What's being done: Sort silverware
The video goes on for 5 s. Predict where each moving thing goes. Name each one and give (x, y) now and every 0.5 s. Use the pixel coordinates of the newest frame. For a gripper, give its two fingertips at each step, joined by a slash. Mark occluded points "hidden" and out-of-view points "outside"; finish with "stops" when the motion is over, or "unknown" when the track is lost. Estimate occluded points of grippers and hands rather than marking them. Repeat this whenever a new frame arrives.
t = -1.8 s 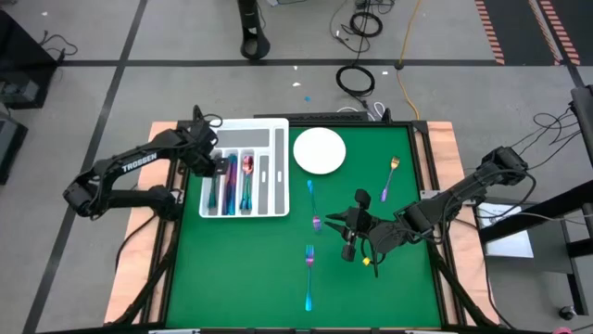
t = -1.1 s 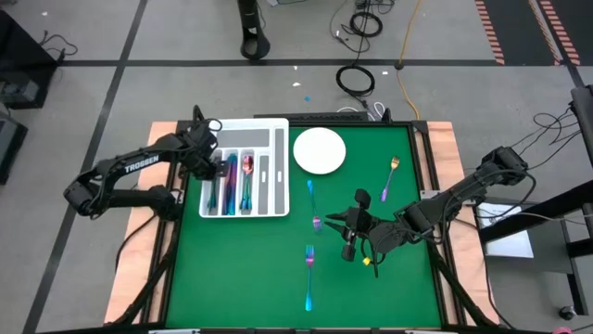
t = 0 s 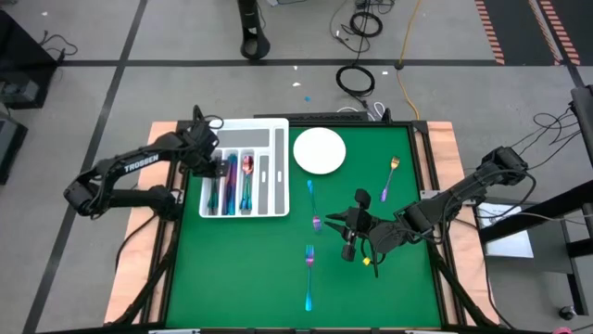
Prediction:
gold and purple fork: (389, 179) (389, 179) (389, 179) (389, 179) (389, 179) (389, 179) (389, 179) (389, 179) (389, 180) (386, 178) (372, 175)
robot's left gripper: (213, 177)/(220, 178) (219, 163)/(226, 164) (234, 178)/(240, 183) (267, 205)/(269, 213) (291, 229)/(291, 239) (298, 233)/(297, 243) (296, 238)/(294, 249) (296, 238)/(294, 248) (296, 237)/(295, 248) (296, 237)/(295, 248) (302, 246)/(298, 258)
robot's right gripper: (325, 221)/(326, 217) (325, 221)/(326, 217) (326, 221)/(327, 217) (327, 227)/(328, 222) (360, 202)/(362, 199) (385, 167)/(388, 166) (388, 169)/(396, 168) (389, 174)/(396, 174) (388, 176)/(392, 176) (388, 174)/(389, 174) (363, 162)/(363, 162)

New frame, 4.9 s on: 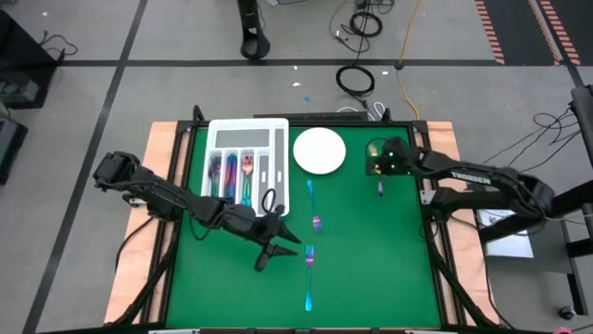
gold and purple fork: (376, 171) (360, 187) (347, 208) (336, 234) (324, 247) (319, 246) (318, 244) (317, 245) (313, 239) (303, 225) (293, 212)
robot's left gripper: (301, 244)/(298, 255) (309, 266)/(303, 277) (314, 254)/(308, 265) (322, 244)/(316, 255) (322, 249)/(315, 260) (320, 253)/(313, 263) (319, 253)/(312, 264) (320, 255)/(313, 264) (319, 256)/(318, 256) (317, 257)/(317, 257) (303, 224)/(303, 224)
robot's right gripper: (374, 166)/(374, 166) (344, 171)/(344, 171) (346, 209)/(346, 209) (332, 236)/(332, 236) (319, 254)/(319, 254) (314, 247)/(314, 247) (313, 246)/(313, 246) (312, 242)/(312, 242) (312, 243)/(311, 242) (323, 244)/(318, 236) (326, 251)/(322, 242)

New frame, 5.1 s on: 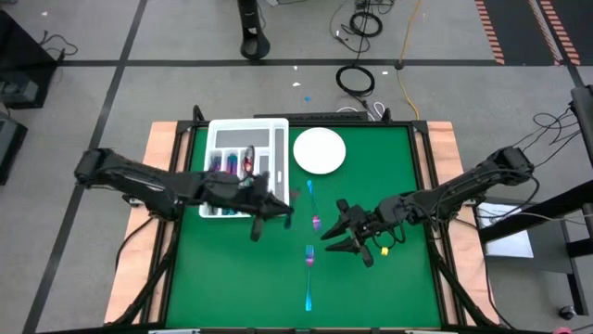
gold and purple fork: (291, 209) (232, 183) (215, 180) (215, 184) stops
robot's left gripper: (295, 212)/(295, 213) (235, 172)/(235, 172) (215, 170)/(215, 170) (213, 183)/(214, 183) (214, 188)/(214, 188) (213, 188)/(214, 189) (213, 182)/(220, 183) (229, 172)/(235, 175) (267, 196)/(269, 204) (287, 243)/(282, 253) (307, 276)/(300, 283)
robot's right gripper: (325, 249)/(321, 240) (325, 249)/(321, 240) (325, 250)/(322, 241) (325, 249)/(322, 241) (325, 249)/(322, 241) (325, 249)/(322, 241) (325, 249)/(322, 241) (325, 250)/(322, 241) (326, 250)/(324, 242) (330, 251)/(328, 243) (336, 250)/(335, 242)

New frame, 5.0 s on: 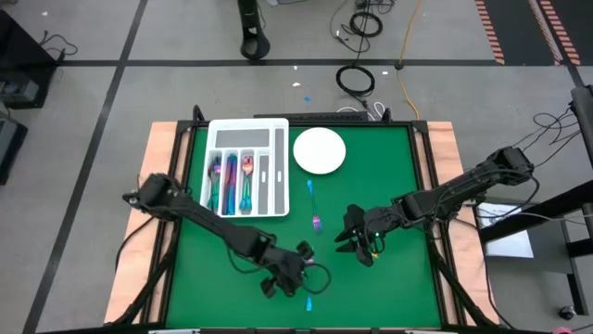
blue-handled iridescent fork: (309, 277) (309, 277) (309, 277) (309, 277) (309, 277) (309, 277) (308, 275) (302, 265) (298, 263) (294, 261) (286, 252)
robot's left gripper: (307, 276)/(300, 283) (317, 268)/(314, 277) (311, 265)/(317, 270) (308, 265)/(315, 269) (304, 268)/(311, 272) (305, 271)/(311, 275) (304, 268)/(309, 274) (296, 257)/(301, 263) (290, 258)/(295, 263) (292, 260)/(293, 261) (293, 252)/(293, 252)

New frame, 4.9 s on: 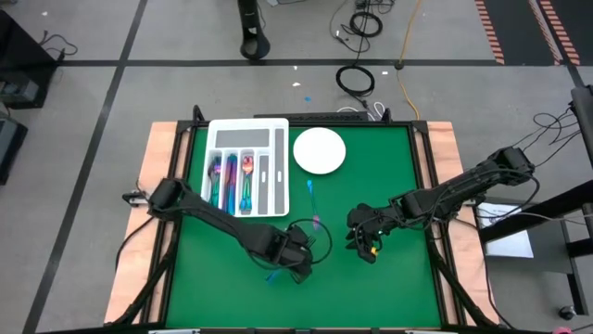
blue-handled iridescent fork: (291, 259) (267, 222) (237, 191) (217, 182) stops
robot's left gripper: (295, 255)/(295, 256) (274, 222)/(274, 223) (241, 186)/(241, 186) (219, 172)/(219, 172) (213, 177)/(213, 177) (212, 179)/(214, 179) (210, 178)/(215, 179) (235, 167)/(240, 170) (283, 177)/(284, 184) (311, 190)/(309, 196) (317, 197)/(313, 201)

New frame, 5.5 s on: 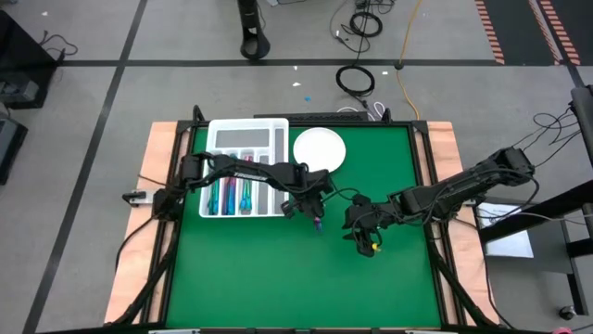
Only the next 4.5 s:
blue-handled iridescent fork: (314, 207) (315, 207) (318, 207) (320, 206) (322, 207) (322, 207) (323, 201) (317, 190) (297, 166) (278, 141)
robot's left gripper: (316, 204)/(311, 207) (315, 206)/(310, 209) (319, 208)/(314, 210) (328, 208)/(323, 211) (325, 209)/(321, 212) (322, 211)/(321, 211) (329, 206)/(329, 206) (318, 192)/(318, 193) (311, 170)/(311, 170) (269, 126)/(269, 126)

